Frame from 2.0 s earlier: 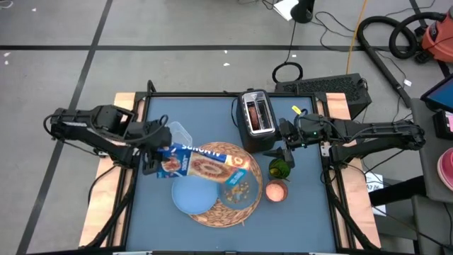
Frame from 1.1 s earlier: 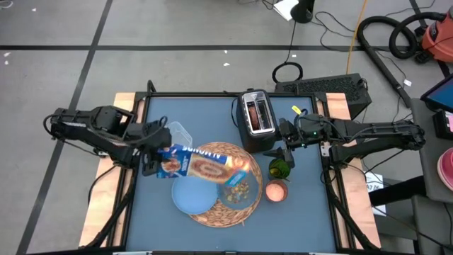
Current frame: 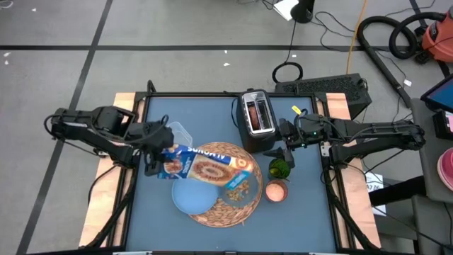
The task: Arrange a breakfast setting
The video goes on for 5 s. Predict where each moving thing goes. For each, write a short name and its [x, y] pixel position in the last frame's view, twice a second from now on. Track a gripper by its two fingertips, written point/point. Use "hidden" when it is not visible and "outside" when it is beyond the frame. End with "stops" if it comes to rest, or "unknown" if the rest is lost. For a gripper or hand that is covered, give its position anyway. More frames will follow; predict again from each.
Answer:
blue cereal box: [205, 166] [203, 166] [205, 166] [204, 164] [201, 161] [202, 162] [201, 164] [201, 163] [200, 161] [197, 152] [195, 145]
robot's left gripper: [173, 152]/[173, 162] [172, 149]/[171, 159] [172, 150]/[171, 157] [172, 149]/[172, 156] [170, 146]/[170, 153] [169, 148]/[169, 155] [169, 149]/[169, 156] [170, 149]/[169, 156] [167, 148]/[166, 154] [162, 140]/[161, 147] [161, 133]/[160, 140]

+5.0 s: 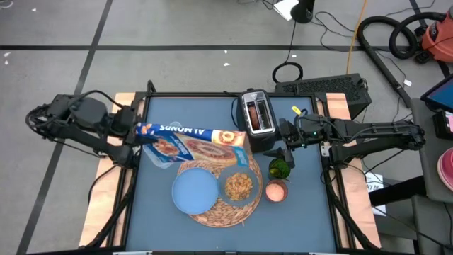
blue cereal box: [195, 145] [205, 137] [224, 120] [253, 100] [265, 94] [266, 92] [266, 99] [264, 101] [263, 100] [260, 102] [269, 85]
robot's left gripper: [161, 133]/[160, 140] [168, 125]/[166, 134] [178, 116]/[177, 125] [210, 107]/[210, 116] [218, 108]/[219, 117] [219, 112]/[219, 121] [219, 118]/[220, 126] [219, 118]/[219, 126] [219, 119]/[219, 127] [211, 119]/[213, 134] [205, 121]/[207, 135]
robot's right gripper: [263, 153]/[262, 141] [263, 152]/[261, 140] [261, 144]/[259, 130] [263, 134]/[261, 118] [265, 127]/[264, 111] [264, 125]/[263, 109] [263, 121]/[263, 106] [263, 118]/[263, 109] [261, 118]/[262, 112] [261, 119]/[262, 114] [273, 110]/[274, 105]

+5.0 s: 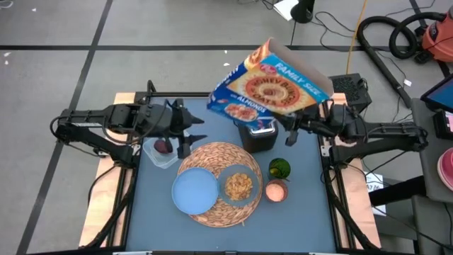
blue cereal box: [269, 85] [282, 76] [292, 72] [288, 83] [288, 92] [289, 97] [289, 101] [287, 101] [279, 103] [273, 104] [273, 104]
robot's right gripper: [273, 110]/[274, 105] [288, 100]/[291, 96] [300, 96]/[304, 93] [296, 104]/[301, 102] [291, 115]/[294, 113] [289, 120]/[293, 118] [288, 124]/[291, 122] [288, 125]/[291, 123] [281, 130]/[290, 124] [278, 133]/[287, 124] [277, 133]/[286, 123]

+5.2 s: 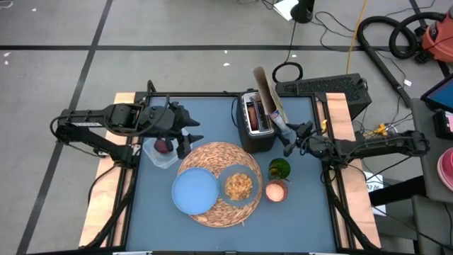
robot's left gripper: [200, 124]/[204, 136] [204, 125]/[208, 137] [220, 135]/[224, 147] [243, 132]/[248, 143] [244, 110]/[253, 116] [247, 108]/[256, 112] [248, 111]/[257, 115] [249, 113]/[258, 117] [249, 114]/[256, 117] stops
robot's right gripper: [277, 133]/[285, 124] [278, 134]/[285, 124] [280, 134]/[286, 122] [285, 130]/[291, 117] [291, 129]/[297, 114] stops

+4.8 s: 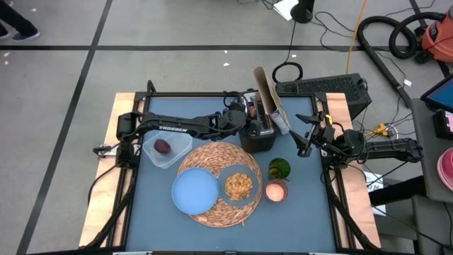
brown bagel: [253, 117] [252, 115] [249, 109] [240, 105] [228, 119] [214, 144] [201, 169] [198, 178] [195, 187] hidden hidden
robot's left gripper: [252, 113]/[256, 115] [252, 113]/[256, 114] [249, 106]/[252, 108] [241, 100]/[244, 102] [226, 112]/[229, 115] [212, 147]/[214, 151] [202, 168]/[204, 173] [201, 178]/[203, 182] [198, 182]/[199, 186] [196, 186]/[197, 191] [197, 190]/[199, 195]

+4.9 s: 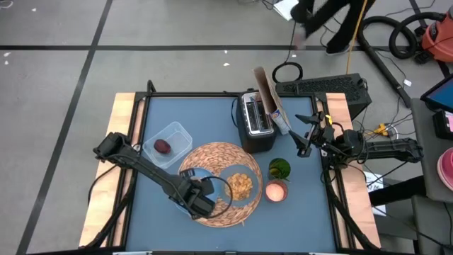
robot's left gripper: [198, 190]/[199, 195] [196, 188]/[200, 197] [195, 186]/[202, 198] [186, 178]/[195, 189] [167, 155]/[179, 162] [167, 148]/[180, 152] [160, 145]/[174, 145] [150, 150]/[163, 145] [155, 149]/[166, 143] stops

